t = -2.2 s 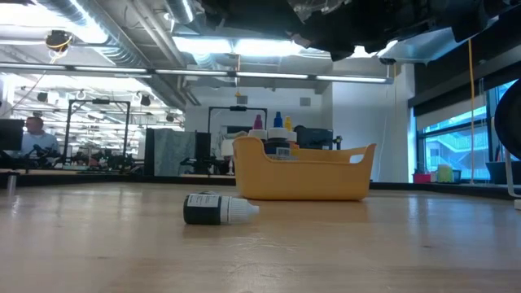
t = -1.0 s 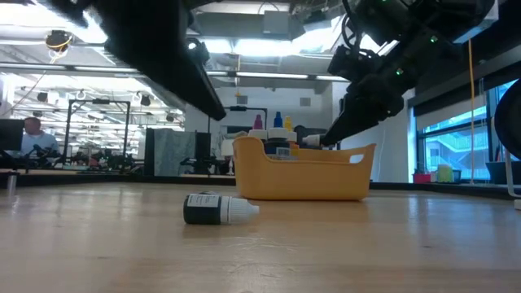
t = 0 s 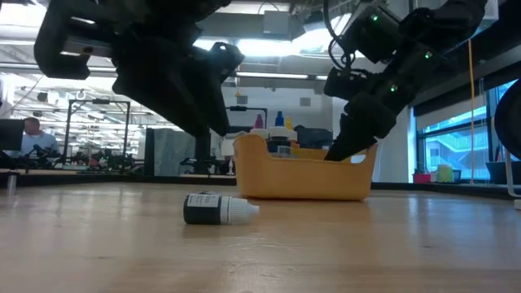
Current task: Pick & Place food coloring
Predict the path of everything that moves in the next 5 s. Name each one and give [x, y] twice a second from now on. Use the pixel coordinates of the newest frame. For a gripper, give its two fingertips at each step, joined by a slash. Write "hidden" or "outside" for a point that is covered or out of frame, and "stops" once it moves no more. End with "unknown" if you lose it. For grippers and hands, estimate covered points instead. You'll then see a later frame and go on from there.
small dark food coloring bottle: [207, 200] [207, 200] [207, 200] [197, 176] [188, 151] [199, 109] [225, 54] [231, 12] [232, 3] stops
robot's left gripper: [225, 134]/[207, 137] [228, 132]/[204, 141] [221, 192]/[189, 206] [204, 214]/[180, 221] [179, 207]/[167, 209] [214, 81]/[207, 73] [252, 57]/[253, 44] outside outside stops
robot's right gripper: [327, 167]/[327, 166] [324, 168]/[325, 167] [324, 168]/[324, 167] [324, 168]/[324, 167] [318, 120]/[316, 121] [289, 36]/[280, 42] outside/[278, 6] [290, 15]/[278, 30] outside outside outside

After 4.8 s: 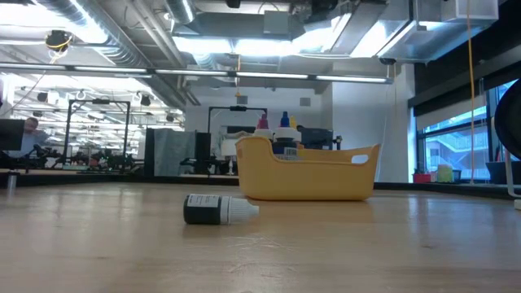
small dark white-capped food coloring bottle: [221, 210] [221, 210] [221, 210] [221, 210] [221, 210] [221, 210] [221, 210] [221, 210] [221, 210] [223, 208] [245, 120]
small dark food coloring bottle: [234, 1] [232, 2] hidden hidden [338, 128] [342, 138] [339, 138] hidden hidden hidden hidden
robot's left gripper: outside outside outside [247, 6]/outside [252, 63]/[251, 48] [242, 58]/[232, 35] [244, 60]/[231, 32] [251, 88]/[237, 62] [233, 192]/[220, 196] [225, 216]/[219, 222] [254, 112]/[255, 108]
robot's right gripper: outside outside outside/[279, 3] [334, 137]/[332, 135] [343, 155]/[341, 153] [341, 159]/[339, 158] [341, 160]/[339, 157] [333, 150]/[330, 148] [329, 146]/[327, 144] [325, 143]/[324, 142] [305, 116]/[301, 116]

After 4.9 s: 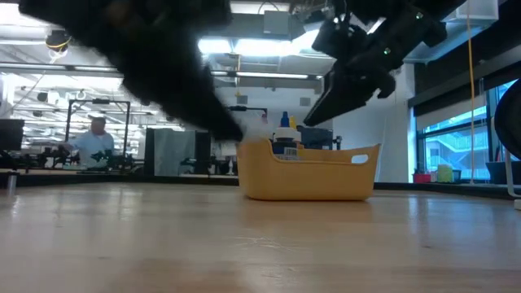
small dark white-capped food coloring bottle: [240, 130] [263, 81] [270, 70] [276, 58] [283, 46] [303, 88] [330, 147] [328, 165] [330, 165] hidden hidden
robot's left gripper: [241, 146]/[240, 143] [265, 90]/[268, 87] [285, 61]/[289, 54] [291, 49]/[295, 40] [288, 54]/[294, 44] [267, 86]/[272, 71] [235, 121]/[235, 110] [230, 121]/[225, 106] [235, 52]/[223, 25] [179, 70]/[164, 54] [157, 85]/[146, 70]
robot's right gripper: [309, 125]/[306, 124] [293, 50]/[278, 55] [301, 39]/[281, 47] [297, 41]/[288, 45] [295, 44]/[290, 46] [313, 94]/[308, 94] [336, 143]/[334, 142] [338, 167]/[336, 165] [339, 166]/[335, 163] [334, 83]/[334, 84] [370, 65]/[369, 70]

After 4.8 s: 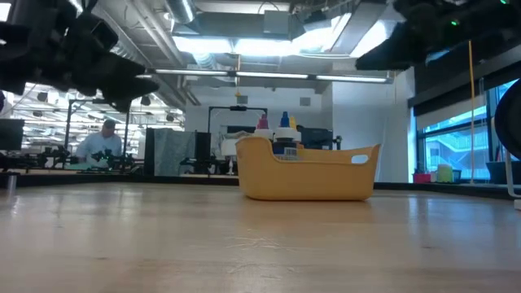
robot's left gripper: [159, 85]/[146, 70] [151, 70]/[137, 53] [136, 49]/[120, 30] [142, 76]/[133, 60] stops
robot's right gripper: [355, 64]/[355, 67] [386, 65]/[385, 72] [413, 54]/[408, 62] [411, 70]/[404, 77] stops

